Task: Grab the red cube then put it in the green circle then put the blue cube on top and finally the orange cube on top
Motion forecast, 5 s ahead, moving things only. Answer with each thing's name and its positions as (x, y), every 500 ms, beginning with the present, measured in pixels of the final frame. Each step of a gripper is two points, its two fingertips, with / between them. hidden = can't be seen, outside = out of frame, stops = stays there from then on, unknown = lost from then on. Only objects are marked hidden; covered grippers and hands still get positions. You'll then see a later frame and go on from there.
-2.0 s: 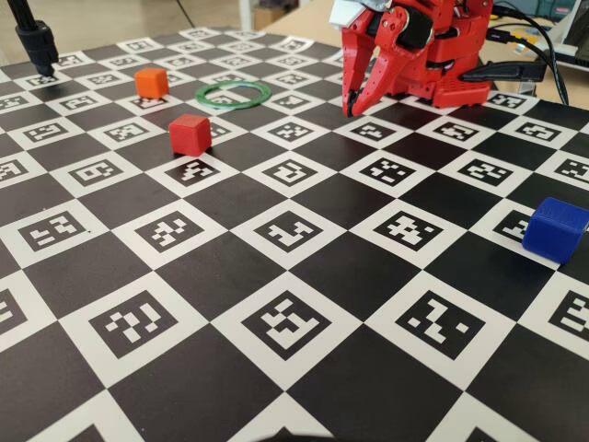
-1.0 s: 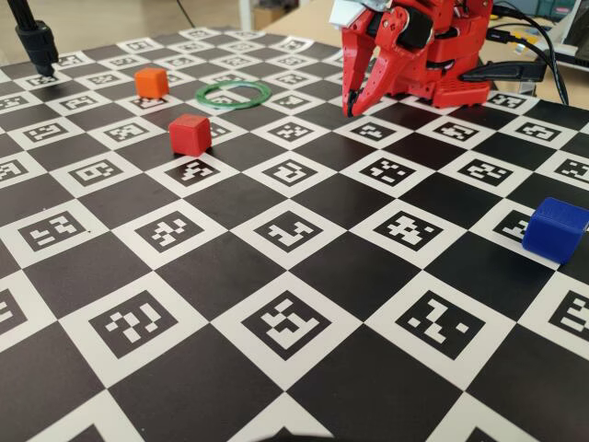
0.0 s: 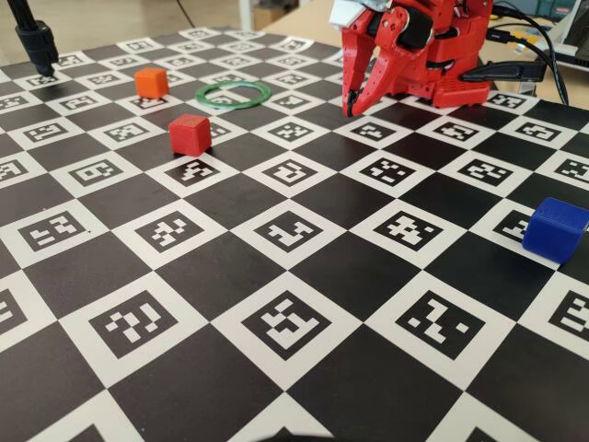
red robot gripper: (355, 114)/(348, 115) (356, 115)/(349, 116) (361, 95)/(354, 97) outside outside (156, 6)/(224, 11) (146, 37)/(212, 39) (142, 80)/(214, 75) (145, 115)/(219, 104) (148, 140)/(218, 127) (150, 152)/(217, 137)

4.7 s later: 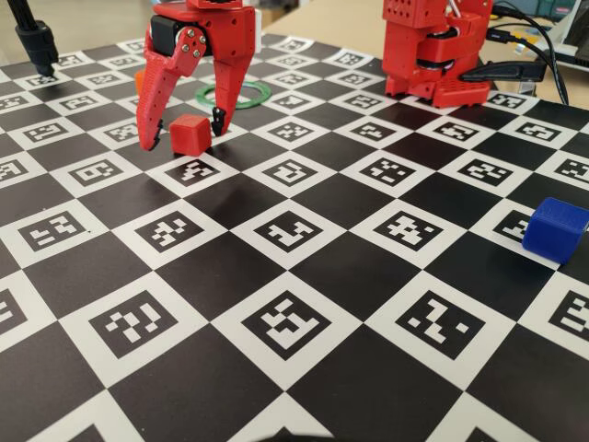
red cube: (190, 135) (190, 135) (190, 135) (190, 135) (190, 135) (190, 135) (203, 90) (217, 45) (228, 8) hidden hidden
red robot gripper: (149, 150)/(218, 135) (150, 153)/(216, 137) (151, 156)/(214, 139) (155, 159)/(210, 139) (164, 161)/(208, 138) (165, 162)/(202, 137) (181, 113)/(216, 93) (197, 64)/(230, 50) (210, 25)/(241, 15) outside outside

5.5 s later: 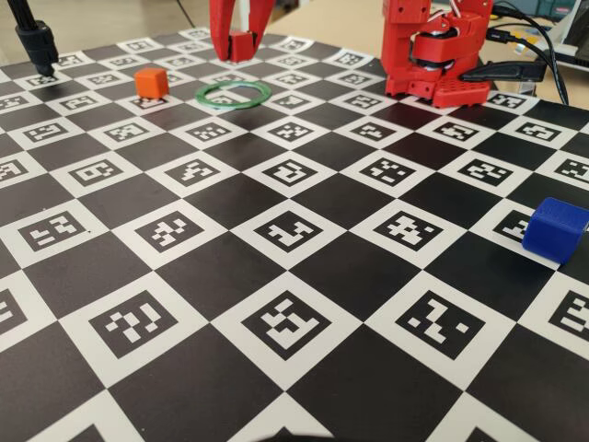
red cube: (238, 46) (236, 58) (233, 65) (236, 76) (238, 81) (236, 82) (231, 82) stops
red robot gripper: (224, 60)/(250, 55) (221, 71)/(247, 67) (219, 77)/(245, 74) (222, 87)/(248, 83) (223, 94)/(250, 89) (221, 95)/(248, 89) (212, 93)/(245, 89) (199, 92)/(245, 88) (191, 86)/(245, 84) (191, 76)/(247, 74) (196, 54)/(253, 52)

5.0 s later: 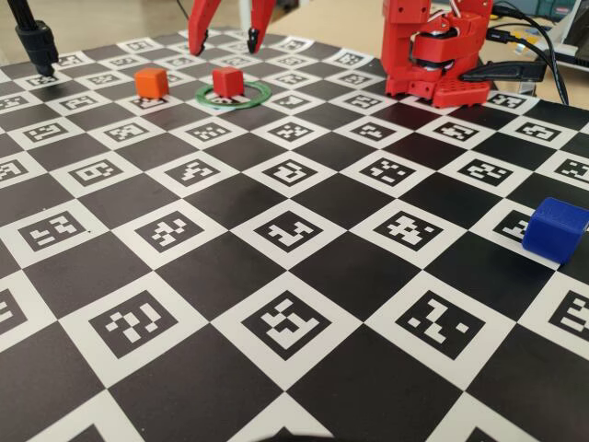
red robot gripper: (196, 54)/(253, 52) (203, 25)/(270, 25) (264, 13)/(336, 17) (357, 10)/(429, 14) outside outside outside (570, 236)/(586, 189) (545, 252)/(577, 205) (527, 265)/(571, 219) (534, 262)/(572, 221)

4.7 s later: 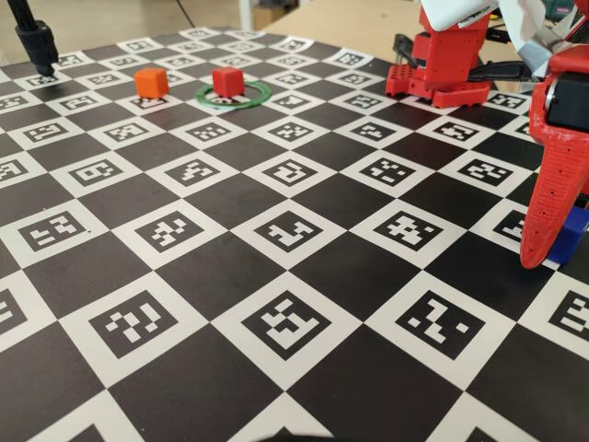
blue cube: (556, 230) (560, 226) (561, 218) (550, 159) (418, 57) (281, 12) (245, 8) (235, 15) (228, 28) (226, 42) (228, 48)
red robot gripper: (530, 268)/(572, 221) (537, 257)/(571, 221) (540, 248)/(570, 216) (529, 191)/(560, 160) (401, 88)/(430, 65) (264, 33)/(292, 20) (228, 23)/(257, 16) (218, 28)/(248, 22) (211, 41)/(243, 34) (209, 56)/(241, 49) (210, 62)/(242, 55)

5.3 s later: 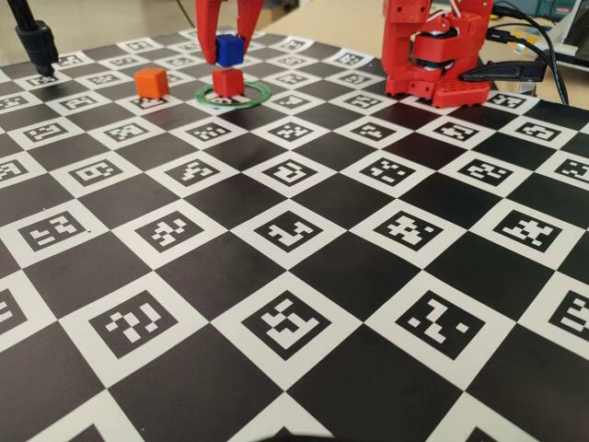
red robot gripper: (211, 64)/(242, 57) (211, 65)/(243, 58) (211, 68)/(243, 61) (210, 70)/(241, 63) (205, 71)/(241, 64) (200, 74)/(244, 65) (202, 65)/(248, 57) outside (121, 3)/(185, 10) (116, 25)/(179, 29) (106, 61)/(170, 62)

